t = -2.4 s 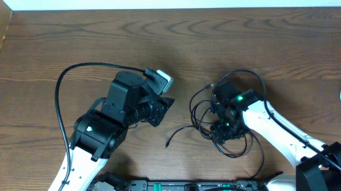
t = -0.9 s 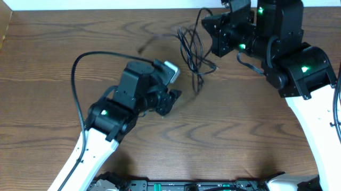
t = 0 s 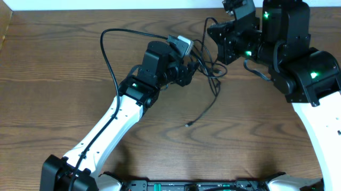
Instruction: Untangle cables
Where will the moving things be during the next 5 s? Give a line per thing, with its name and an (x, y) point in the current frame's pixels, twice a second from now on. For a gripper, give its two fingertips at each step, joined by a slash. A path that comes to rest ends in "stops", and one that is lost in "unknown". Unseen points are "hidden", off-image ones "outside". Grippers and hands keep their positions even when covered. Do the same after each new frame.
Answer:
long black cable: (207, 66) (212, 67) (212, 69) (206, 70) (188, 65) (175, 58) (173, 67) (170, 77) (160, 80) (133, 88) (142, 93)
short black cable: (210, 66) (216, 69) (216, 72) (213, 74) (216, 68) (242, 61) (282, 73) (322, 85) (288, 78) (221, 73) (213, 80)
robot's left gripper: (184, 56)/(198, 64) (186, 50)/(201, 57) (195, 58)/(209, 65) (193, 65)/(194, 65) (131, 64)/(132, 64) (77, 69)/(78, 69) (44, 86)/(45, 85) (37, 89)/(38, 89) (39, 86)/(40, 86) (71, 74)/(72, 74) (75, 73)/(76, 73)
robot's right gripper: (209, 30)/(209, 30) (213, 32)/(213, 32) (214, 33)/(214, 33) (217, 34)/(217, 34) (283, 23)/(283, 23) (328, 26)/(328, 26) outside outside (333, 23)/(333, 23) (218, 25)/(227, 6) (227, 56)/(253, 47)

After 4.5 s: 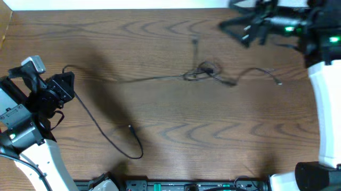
long black cable: (133, 88) (142, 93) (150, 99) (158, 103) (159, 103) (161, 103) (163, 100) (168, 82) (170, 72) (178, 82) (181, 80)
short black cable: (221, 73) (213, 80) (206, 87) (200, 93) (200, 93) (200, 93) (202, 90) (202, 70) (204, 65) (208, 70) (210, 72)
robot's left gripper: (71, 74)/(72, 74) (75, 73)/(76, 73) (104, 75)/(104, 75) (124, 87)/(125, 87) (134, 90)/(134, 90) (134, 90)/(134, 90) (134, 90)/(134, 90) (134, 90)/(135, 90) (133, 84)/(149, 88) (149, 75)/(164, 85) (155, 76)/(170, 86)
robot's right gripper: (218, 25)/(227, 6) (227, 56)/(253, 47) (200, 94)/(219, 83) (187, 99)/(200, 90) (178, 96)/(188, 89) (184, 101)/(195, 95) (192, 99)/(192, 99) (199, 26)/(199, 26) (220, 2)/(220, 2) (207, 7)/(207, 7) outside

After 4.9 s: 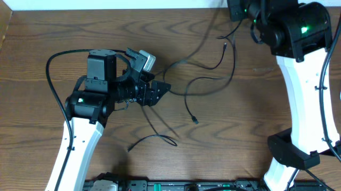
long black cable: (178, 80) (192, 84) (194, 83) (193, 82) (192, 80) (194, 76) (176, 73) (144, 70) (125, 69) (126, 70) (128, 72)
short black cable: (210, 72) (206, 72) (204, 72) (203, 73) (202, 74) (202, 76) (193, 81) (177, 89) (167, 93) stops
robot's left gripper: (155, 76)/(170, 86) (164, 75)/(177, 88) (191, 65)/(202, 84) (191, 52)/(204, 69) (196, 48)/(198, 50) (195, 50)/(196, 50) (118, 17)/(120, 17) (38, 37)/(39, 37) (42, 41)/(43, 41) (47, 42)/(48, 42) (52, 43)/(53, 43)
robot's right gripper: outside (203, 0)/(203, 0) (192, 10)/(192, 10) (191, 20)/(191, 20) (183, 30)/(183, 30) (202, 17)/(221, 5) (244, 20)/(278, 13) (217, 58)/(243, 51) (192, 93)/(206, 79) (195, 117)/(202, 96) (199, 118)/(202, 100)

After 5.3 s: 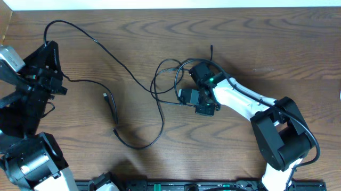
long black cable: (128, 72) (135, 56) (142, 40) (155, 53) (170, 72) (184, 83) (189, 90) (189, 91) (192, 92) (194, 93) (189, 92)
short black cable: (166, 94) (217, 64) (267, 33) (263, 51) (252, 56) (249, 57) (249, 57) (249, 57) (249, 70) (248, 82) (247, 87)
robot's left gripper: (53, 43)/(54, 43) (58, 44)/(59, 44) (59, 45)/(61, 45) (60, 45)/(61, 45) (61, 48)/(62, 48) (88, 64)/(89, 64) (141, 76)/(142, 77) (144, 77)/(144, 78) (144, 79)/(144, 79) (141, 77)/(147, 81) (138, 76)/(151, 82)
robot's right gripper: (200, 108)/(200, 108) (216, 41)/(216, 41) outside outside (307, 22)/(327, 37) (236, 68)/(257, 68) (224, 76)/(244, 67) (223, 83)/(238, 74) (227, 85)/(234, 80) (214, 86)/(214, 86) (208, 49)/(208, 49)

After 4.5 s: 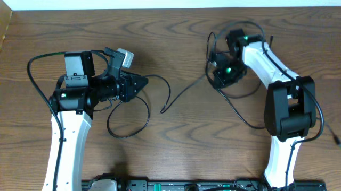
long black cable: (194, 93) (189, 92) (184, 90) (178, 89) (178, 89) (178, 89) (178, 89) (178, 88) (178, 88) stops
short black cable: (248, 82) (247, 87) (246, 91) (245, 95) (245, 95) (245, 95) (244, 97) (245, 75) (218, 66) (189, 79) (186, 81)
robot's right gripper: (214, 86)/(214, 86) (208, 49)/(208, 49) (262, 42)/(280, 38) (224, 68)/(242, 64) (207, 90)/(219, 84) (207, 97)/(215, 91) (210, 92)/(211, 92) (216, 54)/(216, 54) outside (303, 11)/(328, 14) (216, 71)/(232, 56)

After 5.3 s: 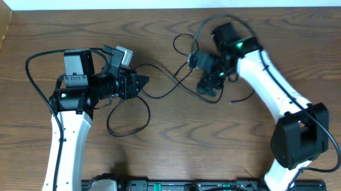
short black cable: (186, 81) (186, 81) (186, 81) (188, 79) (293, 50) (325, 65) (339, 71) (331, 84) (323, 98) stops
robot's left gripper: (135, 72)/(147, 79) (114, 72)/(129, 76) (113, 77)/(128, 80) (113, 78)/(128, 82) (113, 78)/(128, 82) (114, 79)/(129, 83) (114, 82)/(129, 85) (115, 82)/(130, 86) stops
robot's right gripper: (198, 92)/(207, 70) (177, 98)/(181, 75) (170, 98)/(174, 83) (173, 75)/(173, 75) outside outside outside outside outside (282, 77)/(300, 93) (290, 100)/(290, 100)

